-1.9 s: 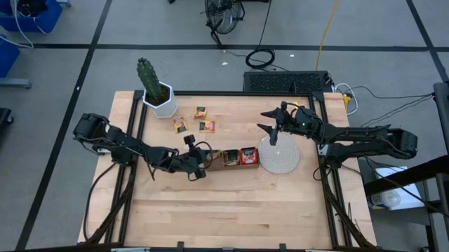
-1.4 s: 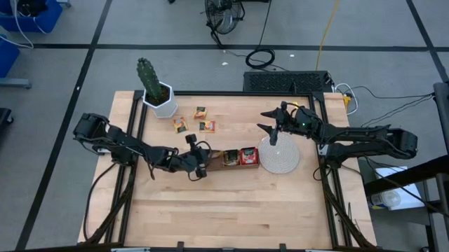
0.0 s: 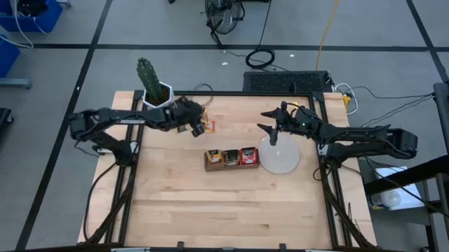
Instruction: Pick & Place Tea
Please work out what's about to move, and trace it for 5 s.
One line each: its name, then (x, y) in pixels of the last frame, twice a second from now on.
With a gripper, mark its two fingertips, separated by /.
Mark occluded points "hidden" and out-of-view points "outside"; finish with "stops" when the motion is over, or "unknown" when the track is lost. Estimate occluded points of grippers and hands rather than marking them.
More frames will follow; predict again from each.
yellow tea bag: (200, 113) (200, 113) hidden hidden hidden hidden hidden hidden (219, 125) (221, 131) (222, 134)
robot's left gripper: (199, 112)/(202, 117) (198, 120)/(200, 126) (194, 113)/(196, 119) (199, 110)/(199, 116) (198, 110)/(199, 116) (199, 110)/(200, 116) (196, 114)/(196, 115) (203, 112)/(203, 112) (215, 128)/(215, 129) (216, 136)/(216, 136) (217, 136)/(217, 136)
robot's right gripper: (256, 123)/(260, 113) (257, 124)/(260, 115) (257, 124)/(260, 115) (257, 124)/(260, 115) (257, 124)/(260, 115) (257, 124)/(260, 115) (257, 124)/(260, 115) (256, 124)/(259, 115) (239, 134)/(237, 125) (229, 133)/(227, 126) (228, 137)/(226, 131)

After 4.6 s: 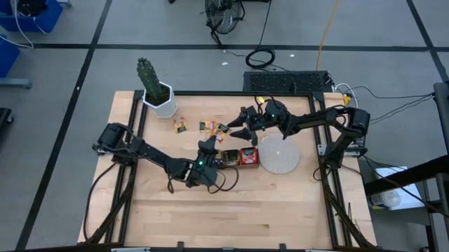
yellow tea bag: (221, 132) (222, 134) (225, 136) (223, 144) (217, 158) (216, 158) stops
robot's left gripper: (216, 136)/(216, 136) (218, 136)/(218, 137) (222, 140)/(225, 145) (194, 131)/(200, 141) (186, 127)/(190, 133) (186, 128)/(190, 134) (186, 127)/(190, 133) (185, 126)/(190, 132) (186, 127)/(191, 133) (192, 135)/(195, 142) (181, 121)/(189, 127)
robot's right gripper: (229, 133)/(227, 126) (228, 137)/(226, 132) (227, 133)/(227, 133) (227, 141)/(227, 141) (211, 155)/(211, 155) (211, 153)/(211, 153) (213, 154)/(213, 154) (212, 155)/(212, 155) (210, 156)/(210, 152) (219, 151)/(219, 143) (242, 136)/(244, 128)

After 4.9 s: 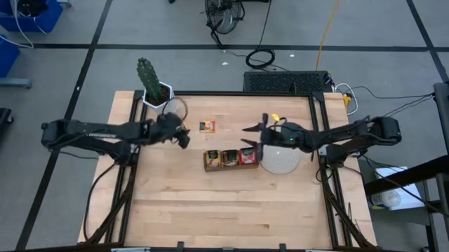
yellow tea bag: (180, 125) hidden hidden hidden hidden hidden (178, 160) hidden hidden hidden hidden
robot's left gripper: (184, 123)/(191, 130) (181, 118)/(188, 123) (180, 139)/(185, 142) (187, 133)/(187, 134) (183, 120)/(183, 120) (183, 131)/(183, 132) (193, 153)/(193, 153) (183, 155)/(184, 155) (182, 160)/(185, 169) (173, 157)/(174, 168) (172, 153)/(172, 164)

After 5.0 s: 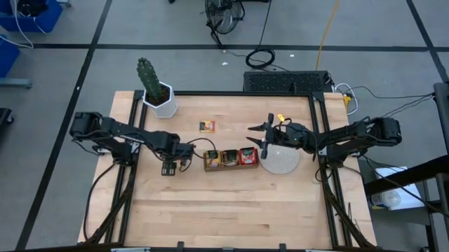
yellow tea bag: hidden hidden hidden hidden hidden (195, 145) (218, 135) (220, 133) (220, 136) (220, 140) (220, 144)
robot's left gripper: (172, 153)/(172, 164) (174, 156)/(172, 167) (172, 156)/(169, 166) (175, 152)/(173, 162) (175, 159)/(175, 161) (190, 148)/(190, 148) (215, 140)/(215, 140) (218, 139)/(218, 139) (219, 142)/(219, 142) (220, 143)/(219, 144) (209, 137)/(213, 150)
robot's right gripper: (245, 136)/(247, 128) (245, 136)/(247, 128) (245, 136)/(247, 128) (245, 136)/(247, 128) (245, 136)/(247, 128) (245, 133)/(247, 126) (238, 139)/(237, 133) (228, 139)/(226, 135) (225, 138)/(224, 133) (224, 139)/(224, 139) (224, 139)/(224, 139)

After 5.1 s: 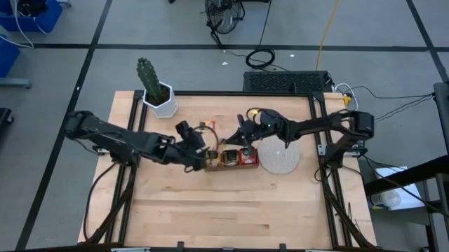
yellow tea bag: (220, 145) (215, 156) stops
robot's left gripper: (205, 134)/(211, 147) (200, 125)/(207, 135) (200, 126)/(207, 136) (201, 126)/(207, 136) (201, 126)/(208, 136) (206, 119)/(210, 129) (207, 118)/(210, 127) (204, 120)/(206, 130) (206, 131)/(206, 131) (205, 121)/(206, 125) (201, 117)/(207, 129)
robot's right gripper: (225, 141)/(225, 141) (217, 155)/(217, 155) (217, 157)/(217, 157) (216, 156)/(216, 156) (215, 157)/(213, 149) (239, 140)/(240, 129) (251, 135)/(253, 125) stops

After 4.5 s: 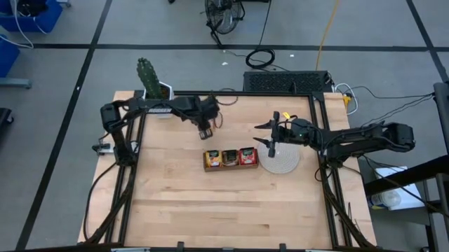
orange tea bag: (207, 127) (207, 127) (207, 127) (211, 128) (222, 132) (232, 136) (234, 138) (235, 135) (238, 145) stops
robot's left gripper: (205, 121)/(206, 125) (201, 117)/(207, 129) (201, 123)/(206, 133) (202, 123)/(202, 123) (226, 121)/(226, 121) (233, 133)/(233, 133) (234, 137)/(234, 137) (225, 131)/(226, 134) (230, 139)/(233, 149) stops
robot's right gripper: (252, 136)/(253, 127) (252, 136)/(253, 127) (252, 136)/(253, 127) (252, 136)/(253, 127) (244, 142)/(243, 133) (238, 141)/(238, 133) (235, 142)/(235, 134) (236, 138)/(236, 137) (241, 146)/(241, 145) (241, 150)/(241, 149) (241, 150)/(240, 149)

